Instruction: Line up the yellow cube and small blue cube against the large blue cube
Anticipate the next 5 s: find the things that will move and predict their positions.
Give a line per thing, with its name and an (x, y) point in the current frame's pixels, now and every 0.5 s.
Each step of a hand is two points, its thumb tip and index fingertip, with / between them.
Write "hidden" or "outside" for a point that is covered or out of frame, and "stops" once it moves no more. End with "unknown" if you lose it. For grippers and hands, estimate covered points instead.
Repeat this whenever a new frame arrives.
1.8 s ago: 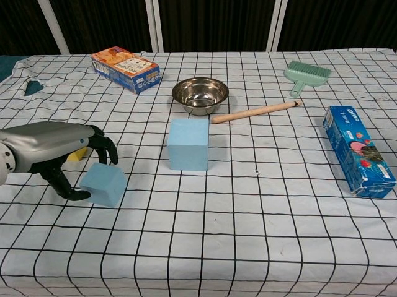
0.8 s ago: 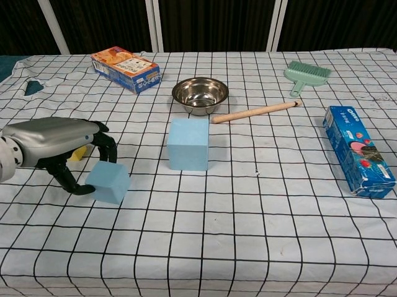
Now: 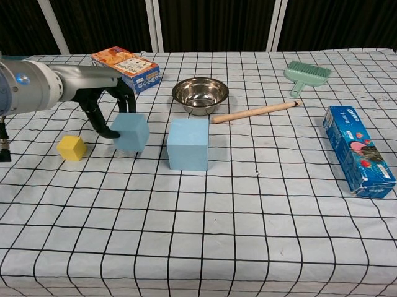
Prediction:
small blue cube: (130, 132) (148, 137) (157, 143) (159, 145) stops
robot hand: (119, 135)/(133, 114) (139, 140)/(149, 120) (149, 146)/(158, 126) (151, 148)/(161, 128) (152, 149)/(162, 130) (155, 151)/(164, 129) (152, 151)/(166, 123) (151, 148)/(167, 118) (114, 147)/(133, 116) (68, 145)/(91, 115) (50, 155)/(71, 132)

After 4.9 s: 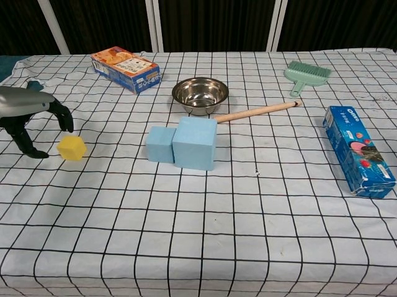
yellow cube: (72, 148) (72, 148) (73, 147) (85, 138) (116, 131) (136, 137) (138, 139) (144, 140) (146, 141) stops
robot hand: (48, 156)/(71, 132) (56, 153)/(73, 135) (66, 151)/(79, 135) (79, 142)/(91, 126) (111, 135)/(121, 119) (132, 141)/(141, 125) (133, 144)/(142, 128) (141, 144)/(148, 128) (143, 145)/(150, 129) (145, 152)/(156, 129) (138, 144)/(154, 111)

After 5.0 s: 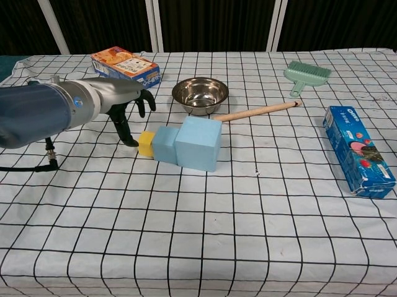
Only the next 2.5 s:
robot hand: (138, 144)/(154, 111) (105, 155)/(124, 127) (103, 166)/(123, 138) (115, 171)/(136, 142) (119, 171)/(140, 138) (107, 158)/(130, 125)

